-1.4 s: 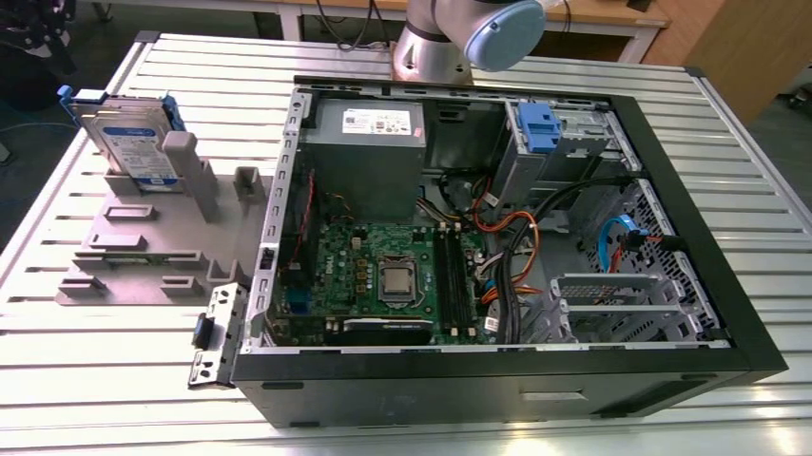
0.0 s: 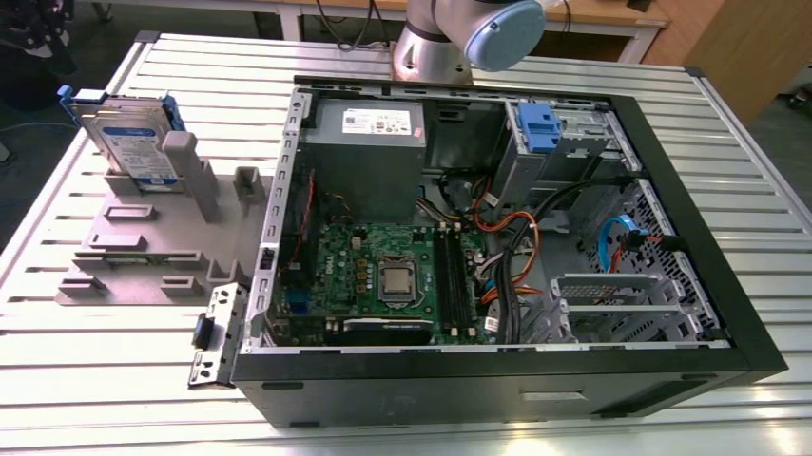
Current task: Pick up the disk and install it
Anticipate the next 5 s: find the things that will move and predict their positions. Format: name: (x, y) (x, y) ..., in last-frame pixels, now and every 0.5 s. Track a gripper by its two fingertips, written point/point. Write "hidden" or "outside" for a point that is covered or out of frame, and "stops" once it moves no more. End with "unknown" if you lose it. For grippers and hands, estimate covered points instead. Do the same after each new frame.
gripper: (68, 74)/(68, 74) (68, 75)/(68, 75) (71, 77)/(71, 78) (79, 79)/(73, 87) (89, 78)/(70, 99) (95, 80)/(71, 108) (99, 85)/(76, 113) (102, 88)/(80, 117) (104, 95)/(84, 121) (106, 101)/(89, 125) (109, 104)/(91, 128)

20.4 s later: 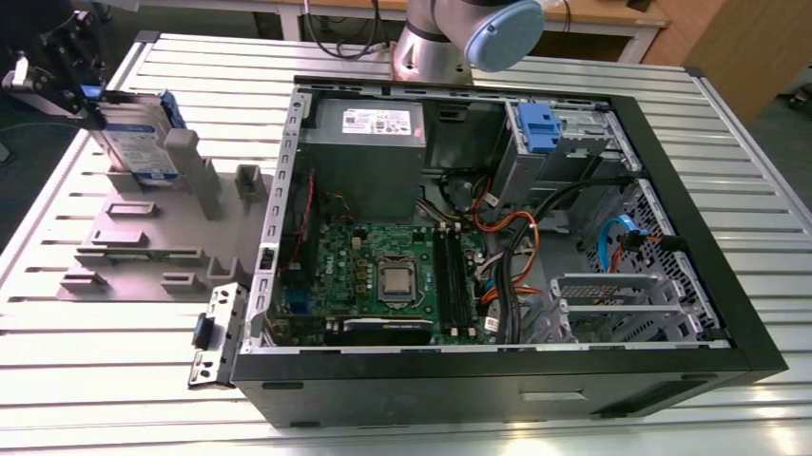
hard disk in blue caddy: (131, 136) (129, 133) (128, 131) (127, 128) (126, 126) (126, 125) stops
gripper: (106, 113)/(97, 129) (105, 111)/(96, 126) (103, 107)/(93, 123) (101, 104)/(91, 120) (99, 101)/(89, 117) (99, 100)/(89, 116) (98, 100)/(88, 115) (98, 100)/(88, 116) (97, 100)/(88, 115) stops

